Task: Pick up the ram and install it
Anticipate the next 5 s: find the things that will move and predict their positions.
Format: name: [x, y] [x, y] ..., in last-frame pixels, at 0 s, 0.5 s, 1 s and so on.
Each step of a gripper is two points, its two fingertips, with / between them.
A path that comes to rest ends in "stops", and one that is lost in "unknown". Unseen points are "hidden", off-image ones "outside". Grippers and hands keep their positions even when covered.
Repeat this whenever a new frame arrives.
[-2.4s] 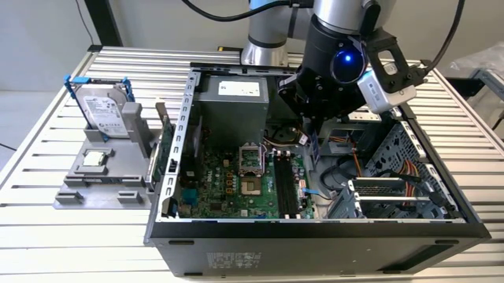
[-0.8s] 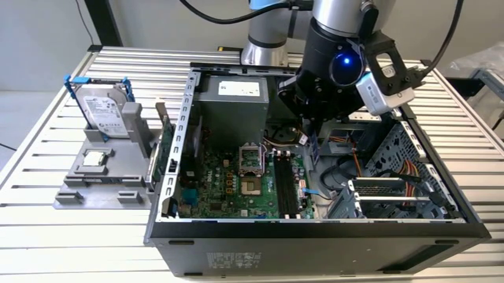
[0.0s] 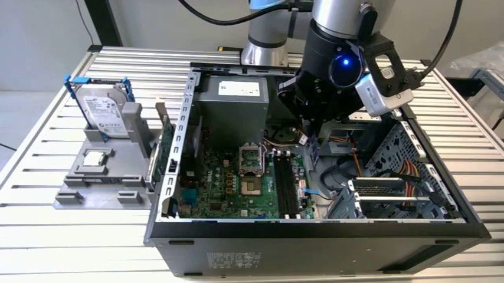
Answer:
blue RAM stick: [310, 134] [310, 134] [310, 135] [310, 136] [309, 137] [309, 138] [308, 138] [308, 139] [308, 140] stops
gripper: [311, 133]/[311, 133] [311, 133]/[311, 133] [311, 134]/[311, 134] [311, 135]/[311, 135] [310, 137]/[310, 137] [310, 138]/[310, 138] [310, 138]/[310, 138] [310, 139]/[310, 139] [309, 139]/[309, 139] stops

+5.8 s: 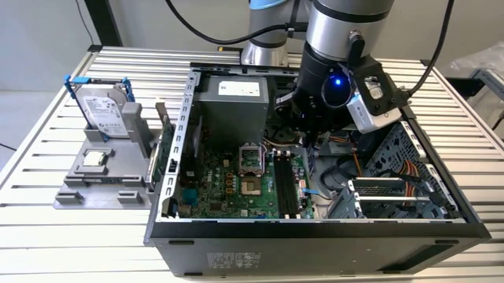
blue RAM stick: [306, 144] [306, 146] [305, 149] [304, 152] [304, 152] [304, 153] [303, 154] [302, 155] [302, 157] stops
gripper: [308, 144]/[308, 144] [307, 145]/[307, 145] [306, 148]/[306, 148] [305, 150]/[305, 150] [305, 150]/[305, 150] [305, 150]/[305, 150] [305, 152]/[305, 152] [304, 153]/[304, 153] stops

